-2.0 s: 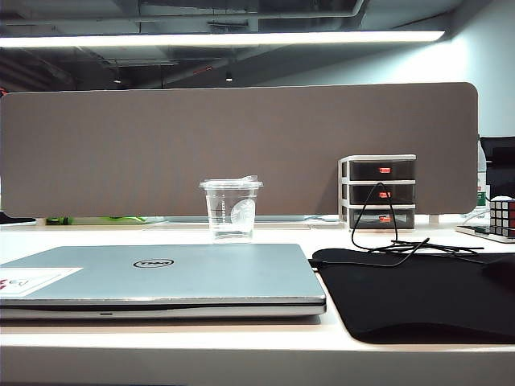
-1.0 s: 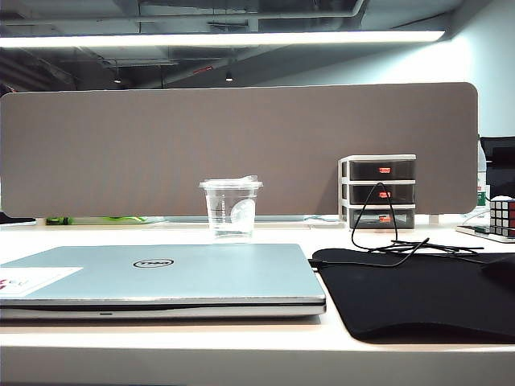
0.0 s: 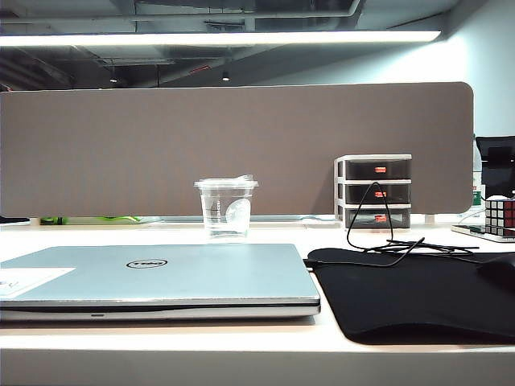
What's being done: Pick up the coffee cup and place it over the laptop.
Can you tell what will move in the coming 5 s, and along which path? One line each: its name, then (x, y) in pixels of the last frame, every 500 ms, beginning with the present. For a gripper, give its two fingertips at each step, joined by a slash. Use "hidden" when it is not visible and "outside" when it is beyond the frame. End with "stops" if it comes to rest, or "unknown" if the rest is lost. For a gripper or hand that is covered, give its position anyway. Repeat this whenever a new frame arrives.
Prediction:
robot's left gripper: outside outside (22, 40)/(29, 35) (73, 98)/(79, 96) (91, 139)/(103, 139) (141, 142)/(164, 140) (166, 174)/(181, 170) (187, 202)/(197, 198) (197, 194)/(203, 190) (200, 193)/(203, 191) (212, 200)/(214, 200)

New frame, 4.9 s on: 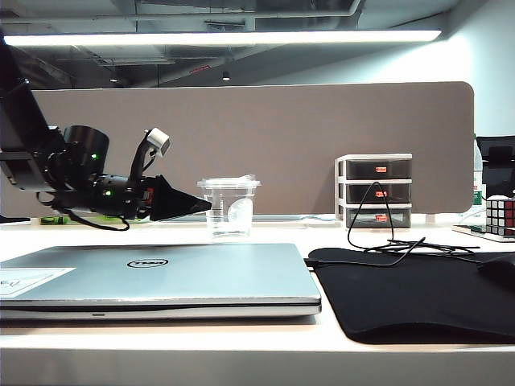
clear plastic coffee cup with lid: (229, 208) (229, 208) (231, 208) (237, 208) (238, 208) (239, 207) (239, 195) (229, 179) (216, 167) (201, 167) (182, 172)
robot's left gripper: (208, 206)/(210, 205) (225, 203)/(227, 203) (249, 206)/(253, 207) (252, 203)/(256, 205) (253, 200)/(256, 202) (254, 190)/(256, 193) (255, 181)/(255, 180) (244, 165)/(240, 159) (233, 151)/(228, 144) (220, 154)/(216, 143) (200, 157)/(198, 145)

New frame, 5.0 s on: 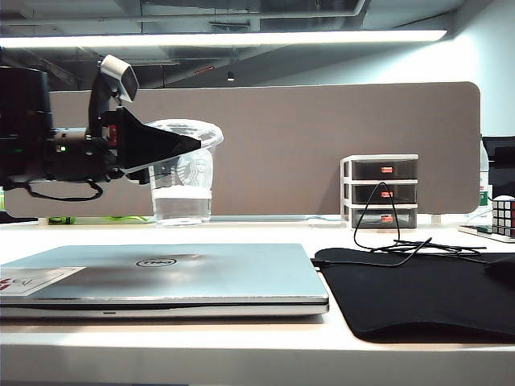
clear plastic coffee cup with lid: (183, 170) (167, 192) (162, 203) (159, 208) (157, 210) stops
robot's left gripper: (201, 157)/(199, 145) (184, 181)/(186, 169) (179, 186)/(182, 180) (182, 188)/(178, 182) (166, 189)/(156, 183) (148, 193)/(124, 182) (88, 198)/(75, 192) (65, 154)/(66, 153) (20, 78)/(21, 77) outside outside

